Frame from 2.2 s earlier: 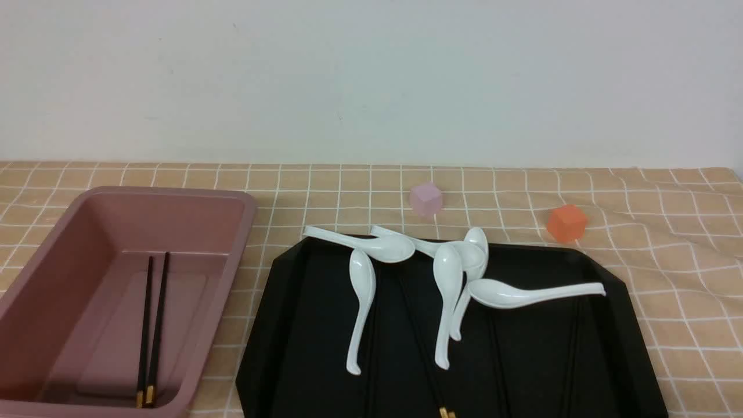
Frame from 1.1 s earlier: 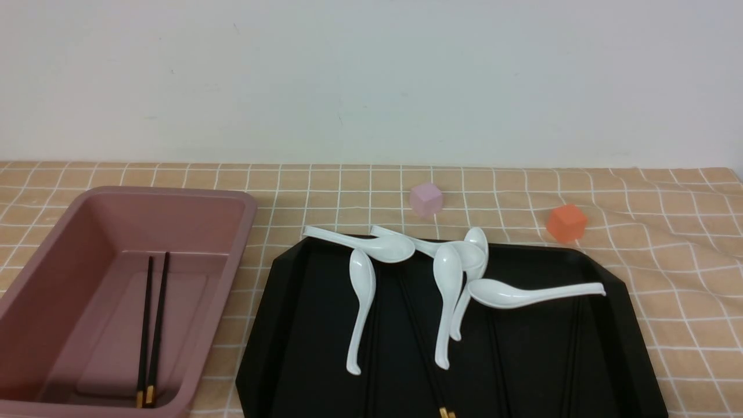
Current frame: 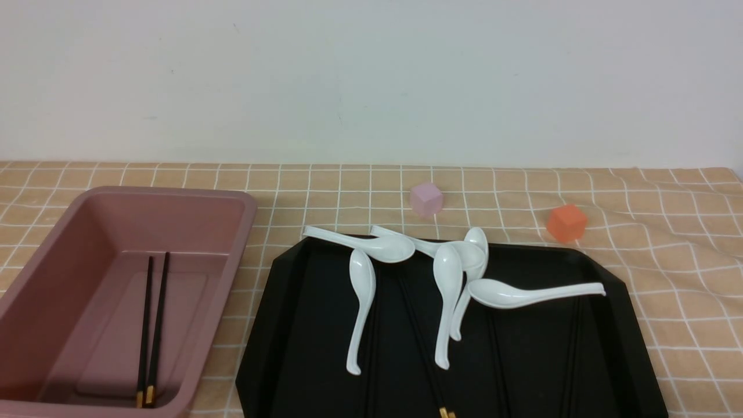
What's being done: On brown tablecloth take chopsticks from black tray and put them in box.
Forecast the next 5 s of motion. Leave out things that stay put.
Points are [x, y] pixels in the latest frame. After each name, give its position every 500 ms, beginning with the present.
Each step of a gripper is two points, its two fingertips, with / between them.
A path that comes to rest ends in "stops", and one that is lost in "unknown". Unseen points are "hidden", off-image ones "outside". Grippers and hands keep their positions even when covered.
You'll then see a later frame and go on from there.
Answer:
black chopstick with gold band: [370, 348] [370, 348] [370, 348] [370, 348] [370, 348] hidden hidden hidden [301, 209] [200, 233] [132, 271]
black chopstick with gold band: [375, 348] [375, 348] [375, 348] [375, 348] [375, 348] hidden hidden hidden [309, 209] [207, 233] [149, 271]
robot's left gripper: outside [48, 407]/[43, 401] outside outside outside [360, 406]/[397, 407] outside outside [389, 328]/[404, 329] [126, 262]/[142, 260] [139, 340]/[154, 336]

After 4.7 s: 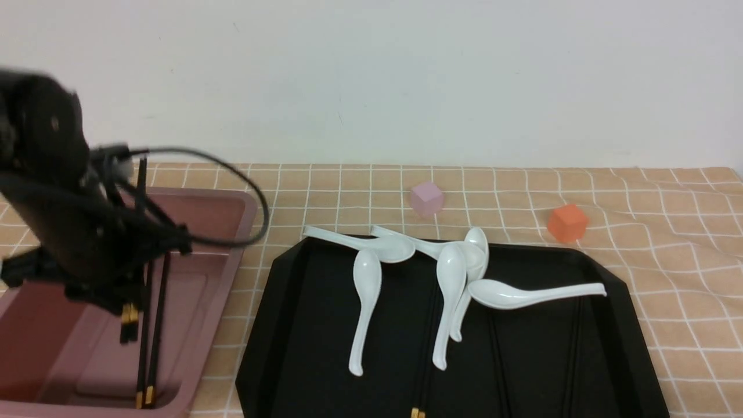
black chopstick with gold band: [134, 250] [131, 285] [129, 320] [129, 327] stops
black chopstick with gold band: [139, 250] [156, 286] [172, 321] [175, 329] stops
robot's left gripper: [128, 305]/[143, 302] [134, 339]/[160, 332] [73, 313]/[86, 310] [11, 359]/[11, 359] outside outside [22, 409]/[23, 408] outside outside stops

